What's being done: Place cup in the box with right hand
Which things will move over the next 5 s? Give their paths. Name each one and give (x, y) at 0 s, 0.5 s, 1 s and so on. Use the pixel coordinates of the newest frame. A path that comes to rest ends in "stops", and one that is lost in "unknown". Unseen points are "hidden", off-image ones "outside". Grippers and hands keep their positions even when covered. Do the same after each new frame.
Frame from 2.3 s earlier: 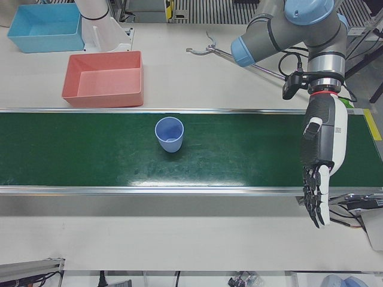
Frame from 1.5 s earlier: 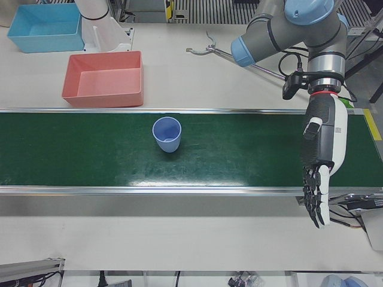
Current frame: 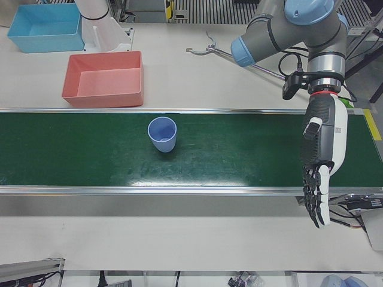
blue plastic cup: (163, 134) (161, 134) (160, 134) (158, 134) (157, 134) (155, 134) (153, 134) (151, 134) (149, 134) (147, 134) (145, 134)

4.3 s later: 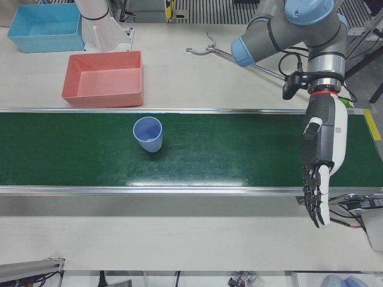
blue plastic cup: (148, 134) (146, 134) (144, 134) (142, 134) (140, 134) (139, 134) (137, 134) (135, 134) (133, 134) stops

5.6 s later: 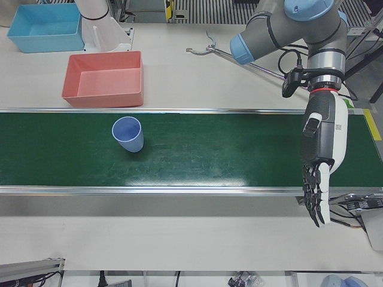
blue plastic cup: (128, 134) (126, 134) (124, 134) (122, 134) (120, 134) (118, 134) (116, 133) (114, 133) (112, 133) (110, 133) (107, 133)

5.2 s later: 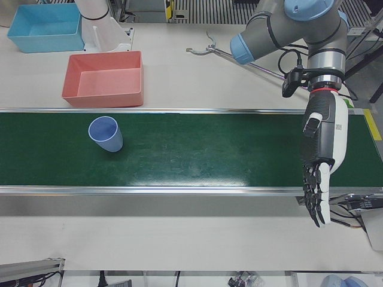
blue plastic cup: (106, 133) (105, 133) (102, 133) (100, 133) (99, 133) (97, 133) (95, 133) (93, 133) (91, 133) (89, 133) (88, 133)

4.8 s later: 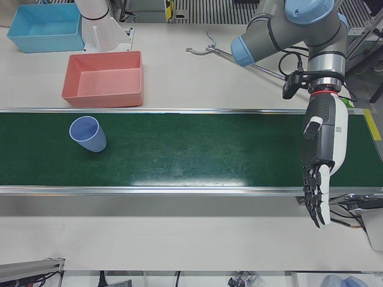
blue plastic cup: (88, 133) (87, 133) (85, 133) (83, 133) (81, 133) (80, 133) (78, 133) (76, 133) (74, 133) (72, 133) (71, 133)

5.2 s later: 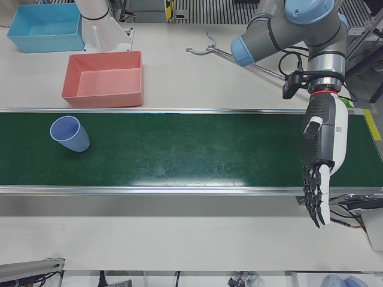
blue plastic cup: (70, 133) (68, 133) (67, 133) (65, 133) (62, 133) (60, 133) (59, 133) (57, 133) (56, 133) stops

